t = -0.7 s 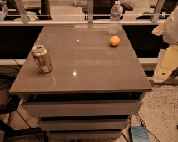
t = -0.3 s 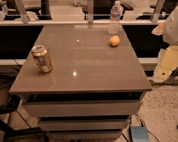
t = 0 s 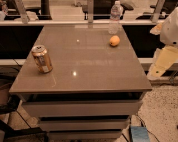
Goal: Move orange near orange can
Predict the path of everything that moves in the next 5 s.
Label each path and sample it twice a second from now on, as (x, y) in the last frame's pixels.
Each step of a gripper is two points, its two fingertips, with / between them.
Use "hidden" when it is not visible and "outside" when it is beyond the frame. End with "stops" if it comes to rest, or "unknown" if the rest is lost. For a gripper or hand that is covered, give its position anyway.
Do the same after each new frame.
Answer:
orange fruit: (115, 41) (115, 41) (115, 41) (115, 41) (115, 41) (115, 41) (115, 41) (115, 41) (114, 41) (114, 41) (109, 41)
robot gripper: (150, 78)/(151, 32) (138, 69)/(146, 30) (130, 61)/(142, 29) (127, 55)/(140, 29) (124, 54)/(139, 29) (117, 50)/(132, 30) (110, 48)/(125, 31) (108, 48)/(122, 34) (108, 45)/(116, 36) (109, 43)/(111, 38) (104, 42)/(106, 38)

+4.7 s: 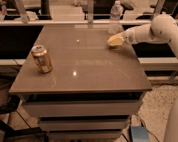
orange fruit: (113, 41) (106, 41) (99, 41) (89, 42) (75, 47) (65, 50) (59, 54) (60, 59) (61, 62) stops
robot gripper: (108, 42)/(111, 38) (101, 42)/(104, 37) (94, 42)/(96, 37) (84, 44)/(87, 38) (70, 50)/(73, 43) (60, 53)/(63, 45) (54, 58)/(58, 49) (55, 63)/(59, 54) (56, 65)/(60, 57) (56, 66)/(59, 57) (56, 68)/(61, 56)

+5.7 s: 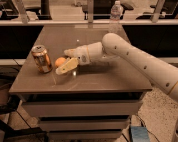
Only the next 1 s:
robot gripper: (57, 72)/(65, 52) (67, 68)/(75, 47) (84, 61)/(90, 37)

